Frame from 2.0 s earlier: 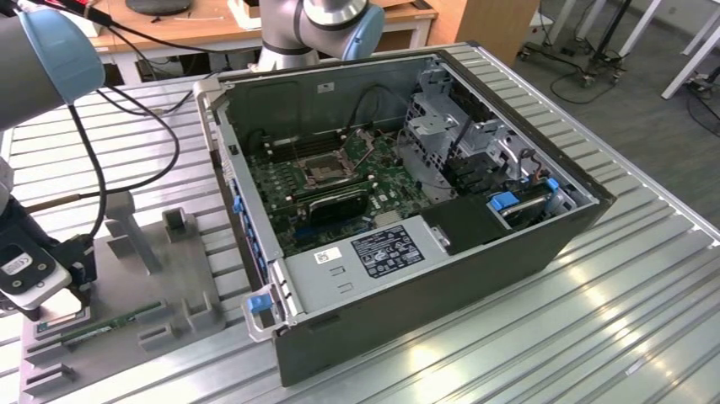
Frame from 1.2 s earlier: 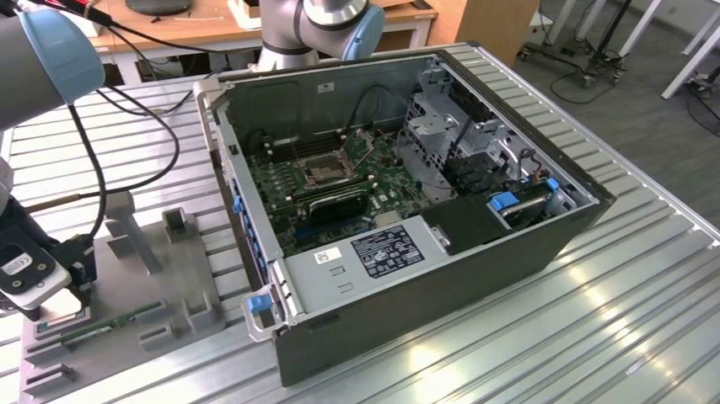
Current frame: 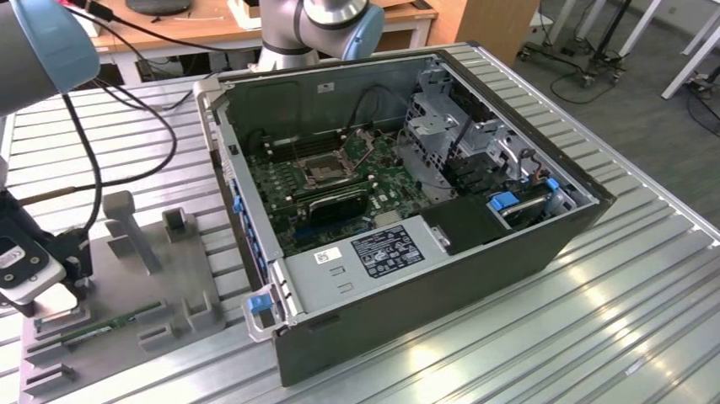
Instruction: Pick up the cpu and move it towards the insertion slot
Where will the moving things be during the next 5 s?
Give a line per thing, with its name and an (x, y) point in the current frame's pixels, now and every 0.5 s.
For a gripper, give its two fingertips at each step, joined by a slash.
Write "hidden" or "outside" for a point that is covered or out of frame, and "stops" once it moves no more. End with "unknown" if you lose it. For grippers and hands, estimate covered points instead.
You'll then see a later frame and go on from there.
silver square CPU: (54, 306) (50, 302) (46, 298) (41, 293) (37, 288) (32, 284) (29, 281) (28, 280) (27, 279) (26, 278) (21, 275)
gripper: (133, 338)/(94, 352) (131, 335)/(92, 349) (128, 332)/(89, 346) (126, 329)/(86, 343) (123, 326)/(83, 340) (121, 322)/(80, 337) (119, 320)/(77, 334) (118, 319)/(76, 333) stops

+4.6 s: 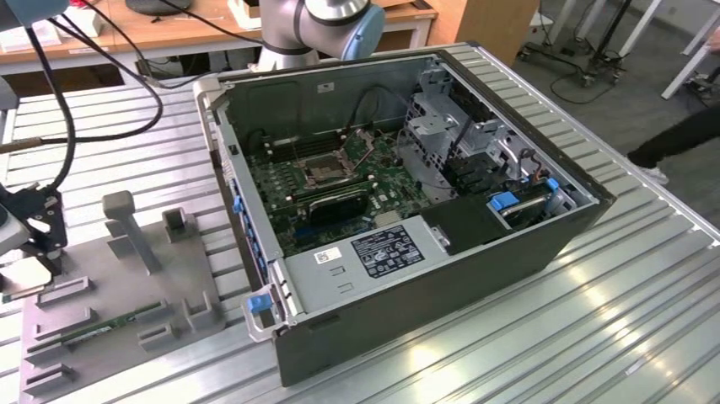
silver square CPU: (26, 278) (20, 274) (14, 269) (8, 263) (3, 258) hidden hidden hidden hidden hidden hidden
gripper: (117, 317)/(75, 332) (115, 314)/(72, 329) (112, 310)/(68, 325) (108, 305)/(63, 320) (104, 300)/(58, 315) (100, 295)/(53, 309) (96, 289)/(47, 304) (93, 284)/(43, 300) (90, 281)/(39, 296) (86, 276)/(35, 291) (83, 271)/(30, 287)

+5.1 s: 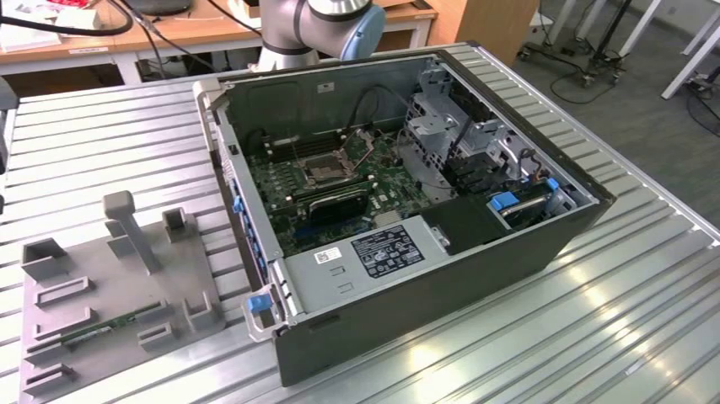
gripper: (82, 271)/(29, 286) (79, 266)/(25, 281) (78, 264)/(24, 280) (78, 264)/(23, 280) (79, 264)/(25, 279) (83, 263)/(29, 278) (84, 263)/(30, 278) (86, 262)/(33, 277) (89, 261)/(36, 277) (92, 261)/(39, 276) (94, 260)/(42, 275)

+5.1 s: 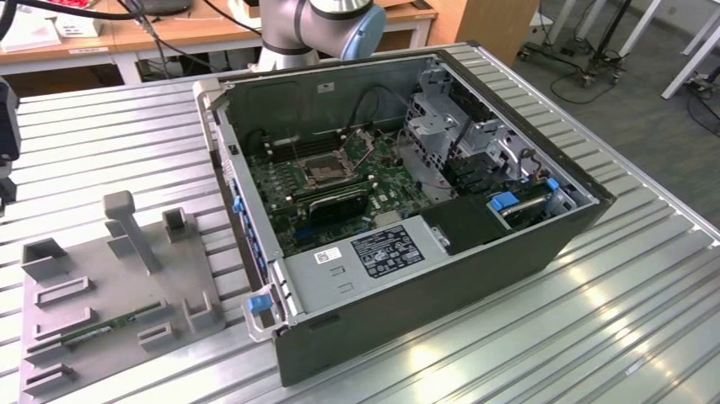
gripper: (95, 260)/(42, 275) (97, 259)/(45, 274) (99, 259)/(47, 274) (101, 258)/(49, 273) (103, 258)/(51, 272) (105, 257)/(53, 272) (106, 257)/(54, 272) (108, 257)/(56, 271) (110, 256)/(58, 271) stops

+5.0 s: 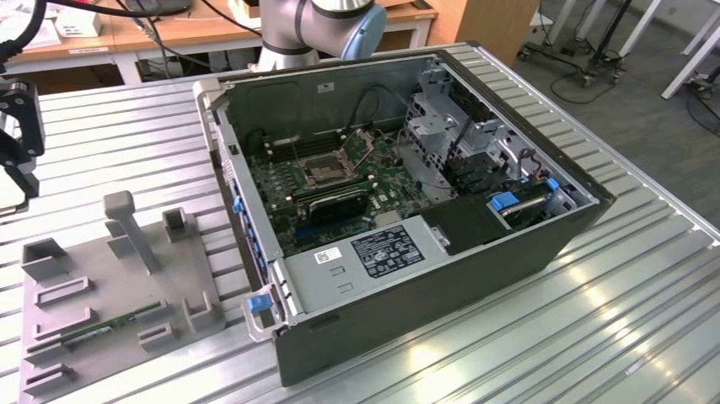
silver square CPU: (2, 199) (4, 198) (6, 197) (9, 196) (13, 196) (18, 195) (22, 194) (27, 193) (32, 192) (35, 192) (39, 192)
gripper: (114, 255)/(63, 270) (115, 255)/(64, 269) (118, 254)/(68, 268) (122, 253)/(72, 267) (127, 252)/(77, 266) (131, 250)/(82, 264) (136, 249)/(87, 263) (140, 248)/(91, 262) (143, 247)/(95, 261) (146, 247)/(98, 260) (148, 246)/(100, 260)

